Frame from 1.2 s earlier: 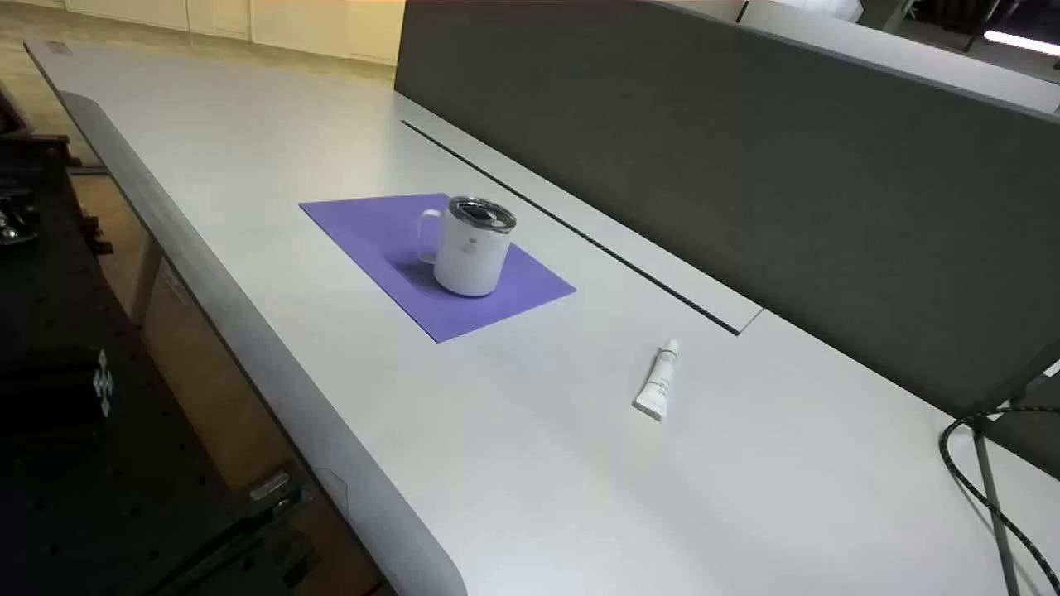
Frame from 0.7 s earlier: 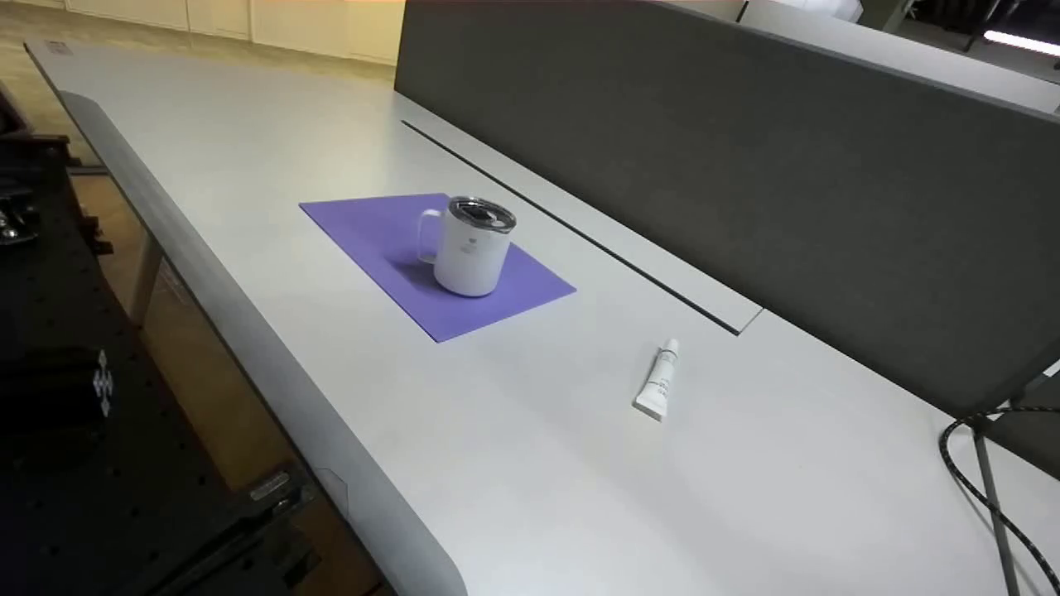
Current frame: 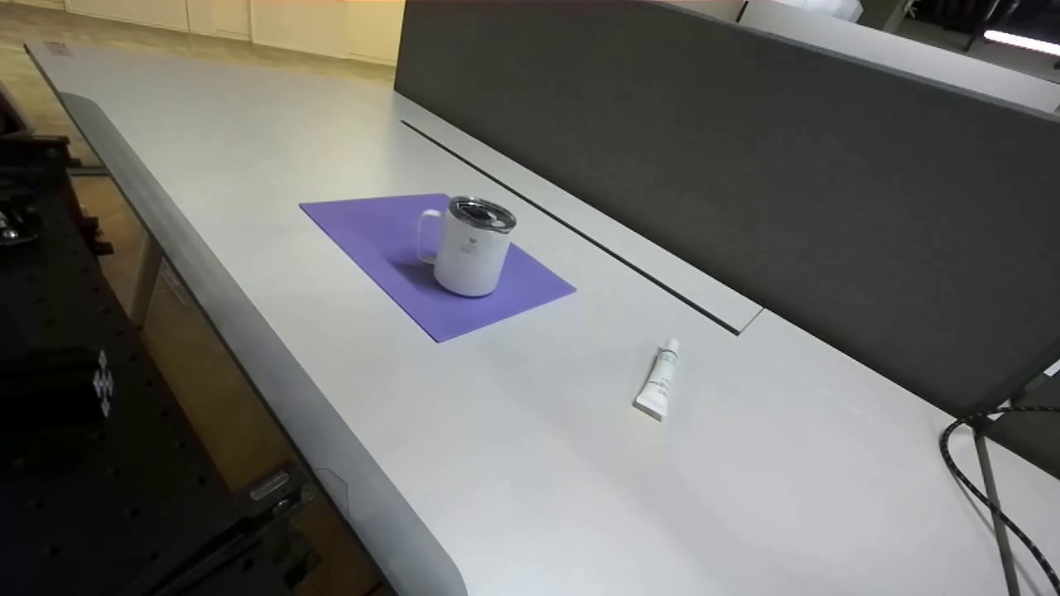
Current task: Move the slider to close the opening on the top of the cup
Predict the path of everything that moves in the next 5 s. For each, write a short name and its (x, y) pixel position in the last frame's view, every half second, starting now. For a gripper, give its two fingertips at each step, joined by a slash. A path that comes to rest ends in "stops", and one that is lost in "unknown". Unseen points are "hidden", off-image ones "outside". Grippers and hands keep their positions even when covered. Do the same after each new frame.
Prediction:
black robot gripper: outside outside (616, 5)/(626, 7) (619, 5)/(629, 8) (582, 56)/(591, 59) (543, 111)/(551, 114) (513, 157)/(521, 161) (512, 182)/(519, 185) (505, 195)/(513, 198) (501, 201)/(509, 204) (495, 205)/(503, 208)

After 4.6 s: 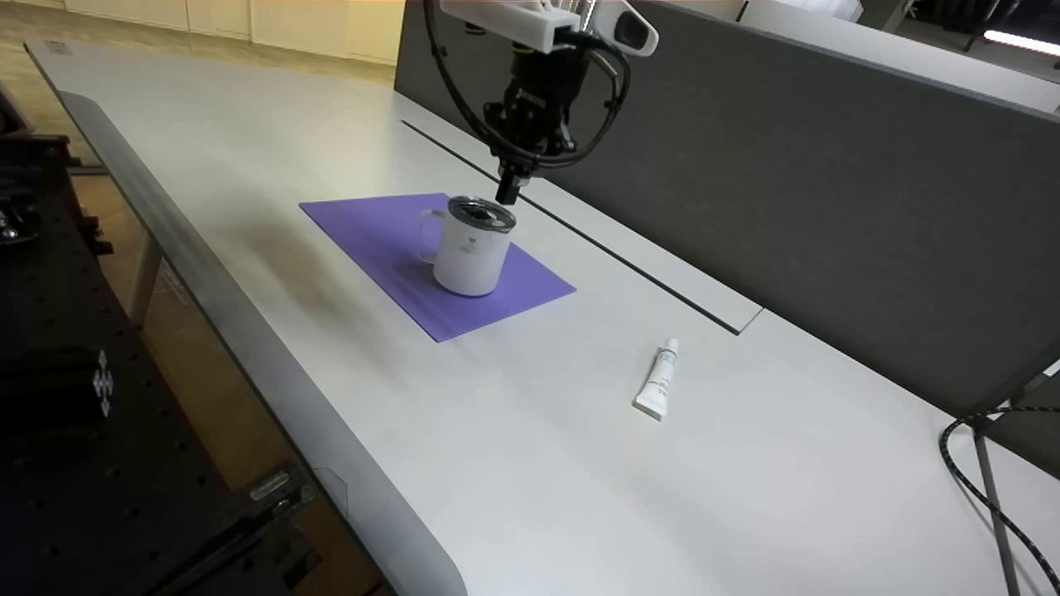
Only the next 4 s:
black robot gripper: (500, 202)/(508, 205) (494, 206)/(502, 209) (488, 209)/(495, 212) (484, 212)/(491, 215) (491, 204)/(498, 207) (506, 174)/(517, 181) (495, 139)/(528, 167) (488, 126)/(538, 164) (479, 134)/(538, 169)

